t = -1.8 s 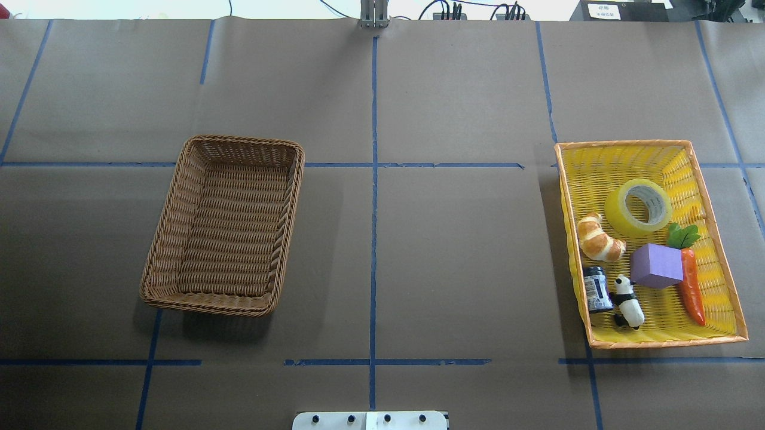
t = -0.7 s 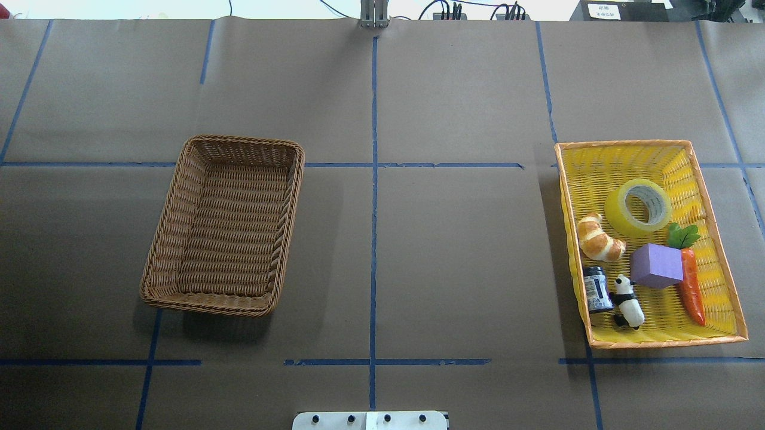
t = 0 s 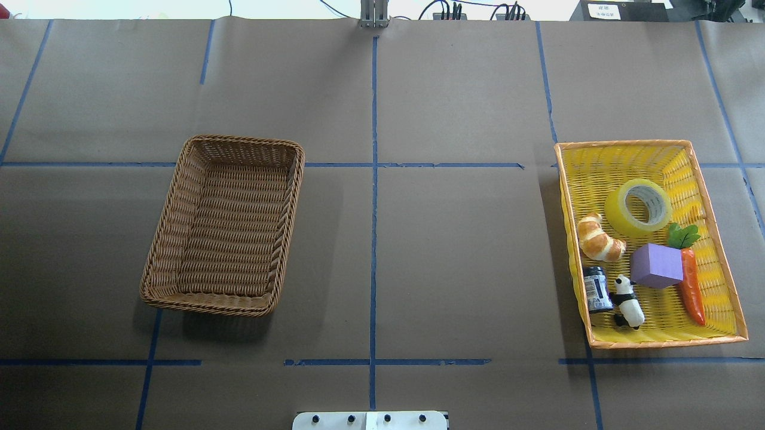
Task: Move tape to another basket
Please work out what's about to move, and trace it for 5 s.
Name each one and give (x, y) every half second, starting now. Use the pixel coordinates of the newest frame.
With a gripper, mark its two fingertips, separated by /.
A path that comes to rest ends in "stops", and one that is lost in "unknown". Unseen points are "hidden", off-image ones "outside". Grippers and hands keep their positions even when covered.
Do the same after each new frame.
robot's right gripper: outside outside outside (718, 138)/(760, 139) (677, 167)/(719, 164) (656, 185)/(698, 179) (636, 193)/(675, 189) (636, 203)/(674, 200) (641, 210)/(679, 207) (649, 212)/(664, 210) (652, 201)/(660, 200)

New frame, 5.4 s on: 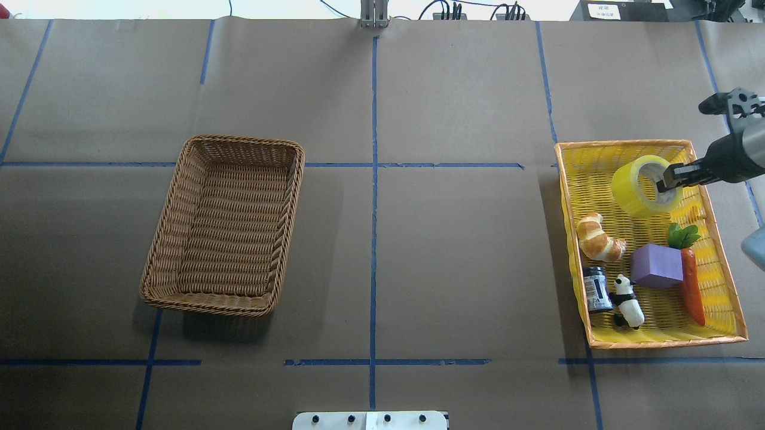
yellow tape roll: (646, 186) (589, 154) (522, 153) (468, 176) (417, 204) (369, 224) (351, 239) (331, 265) (316, 283) (308, 289) (302, 292)
robot's left gripper: outside outside outside/(21, 166) (69, 177)/(95, 156) (116, 191)/(124, 152) (197, 220)/(195, 164) (252, 244)/(253, 187) (282, 263)/(285, 206) (293, 271)/(296, 214) (294, 274)/(298, 217) (297, 281)/(301, 224)
robot's right gripper: (657, 177)/(665, 177) (603, 157)/(611, 159) (524, 165)/(532, 168) (460, 188)/(465, 192) (419, 215)/(423, 220) (367, 239)/(371, 244) (348, 263)/(352, 268) (336, 283)/(341, 287) (322, 295)/(327, 299) (309, 306)/(314, 310) (308, 306)/(313, 310)

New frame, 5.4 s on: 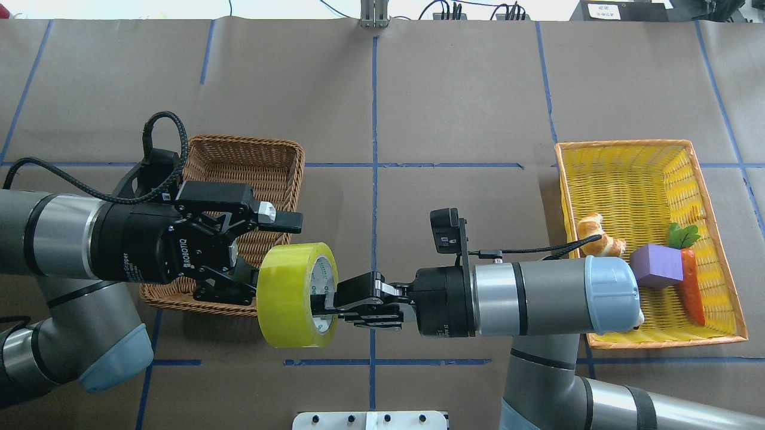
yellow tape roll: (298, 295) (291, 283) (284, 283) (256, 246) (235, 218) (226, 211) (219, 213) (223, 219) (233, 221) stops
robot's left gripper: (300, 279)/(304, 228) (310, 264)/(311, 251) (301, 259)/(302, 247) (256, 205)/(258, 194) (258, 196)/(264, 188) (245, 201)/(253, 197) (240, 215)/(249, 214) (245, 223)/(255, 224) (233, 218)/(258, 223) (202, 195)/(247, 207) (120, 168)/(165, 181)
robot's right gripper: (308, 301)/(313, 306) (305, 294)/(320, 307) (311, 284)/(334, 307) (327, 250)/(350, 275) (380, 161)/(412, 188) (443, 118)/(485, 133) (523, 121)/(569, 117) (593, 133)/(636, 120) (646, 125)/(689, 112) (686, 125)/(727, 109) (742, 142)/outside

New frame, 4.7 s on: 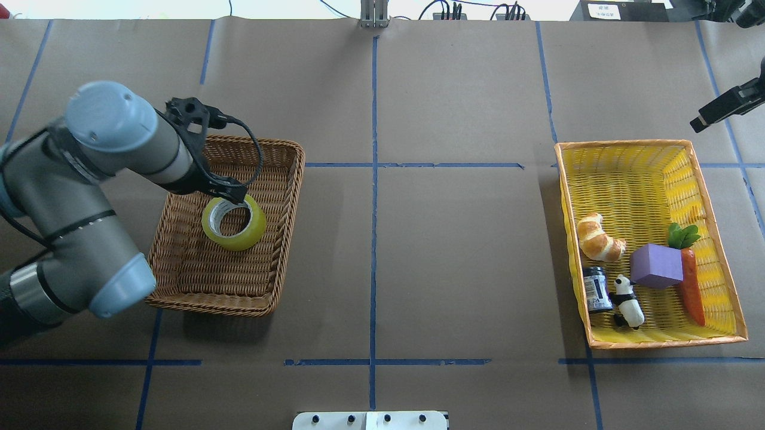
robot's left gripper: (186, 186)/(231, 198) (83, 162)/(128, 175) outside/(5, 169) outside outside outside outside outside stops
robot's right gripper: (696, 128)/(736, 112) outside outside outside outside stops

